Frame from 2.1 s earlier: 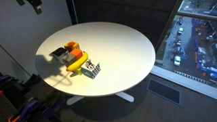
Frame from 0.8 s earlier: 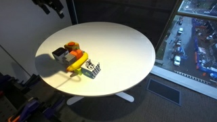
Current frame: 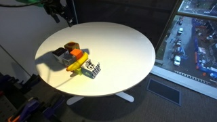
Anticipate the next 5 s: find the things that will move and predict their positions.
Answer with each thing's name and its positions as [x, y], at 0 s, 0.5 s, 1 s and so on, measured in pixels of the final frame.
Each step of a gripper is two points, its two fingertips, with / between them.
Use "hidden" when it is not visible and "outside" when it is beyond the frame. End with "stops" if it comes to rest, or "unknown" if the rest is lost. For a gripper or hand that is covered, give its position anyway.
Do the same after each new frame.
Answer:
gripper: [71, 27]/[59, 23] [71, 30]/[59, 26] [71, 30]/[60, 26] [69, 33]/[58, 29] [68, 42]/[57, 38] [65, 47]/[54, 44] [63, 52]/[52, 48] [62, 53]/[52, 49] [61, 53]/[51, 49] [62, 54]/[53, 49] [64, 54]/[55, 49]

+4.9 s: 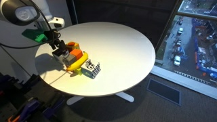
black and white picture cube: [61, 56] [61, 56] [61, 56] [62, 56] [60, 53] [59, 50] stops
gripper: [64, 54]/[55, 50] [65, 54]/[56, 50] [65, 56]/[57, 52] [64, 55]/[59, 53] [60, 52]/[58, 51] [58, 49]/[56, 48] stops

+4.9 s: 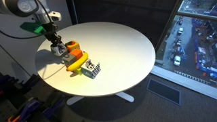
gripper: [58, 47]/[56, 47] [56, 47]/[54, 47] [56, 47]/[54, 46] [58, 47]/[56, 46] [60, 48]/[56, 47] [60, 48]/[52, 45] [58, 46]/[49, 42] [58, 40]/[49, 37] [63, 39]/[55, 35] [68, 41]/[61, 37] [73, 43]/[65, 39]

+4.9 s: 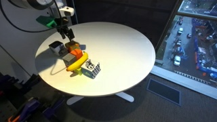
orange and yellow number cube: [73, 47] [73, 47] [73, 47] [72, 47] [72, 47] [71, 47] [69, 41] [65, 35] [60, 34] [56, 36] [54, 37]
gripper: [72, 43]/[65, 39] [74, 44]/[67, 41] [76, 45]/[69, 41] [75, 47]/[68, 43] [74, 47]/[69, 44] [71, 45]/[68, 44] [69, 38]/[67, 37] [65, 30]/[63, 30] [60, 30]/[57, 29] [55, 32]/[52, 31] [53, 33]/[50, 33]

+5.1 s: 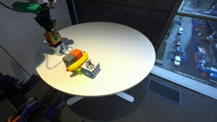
gripper: [52, 34]/[49, 34] [52, 35]/[49, 35] [52, 35]/[49, 35] [53, 35]/[50, 34] [54, 36]/[51, 35] [54, 36]/[52, 36] [53, 36]/[50, 35] [53, 36]/[51, 36] [54, 37]/[51, 36] [57, 36]/[47, 34] [57, 36]/[46, 33]

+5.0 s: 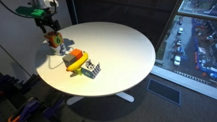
gripper: [57, 36]/[46, 33] [56, 32]/[45, 30] [55, 27]/[44, 24] [57, 26]/[47, 22] [60, 27]/[51, 23] [65, 31]/[57, 26] [67, 38]/[60, 33] [67, 42]/[60, 36] [67, 42]/[60, 36] [68, 43]/[61, 36] [72, 45]/[66, 38]

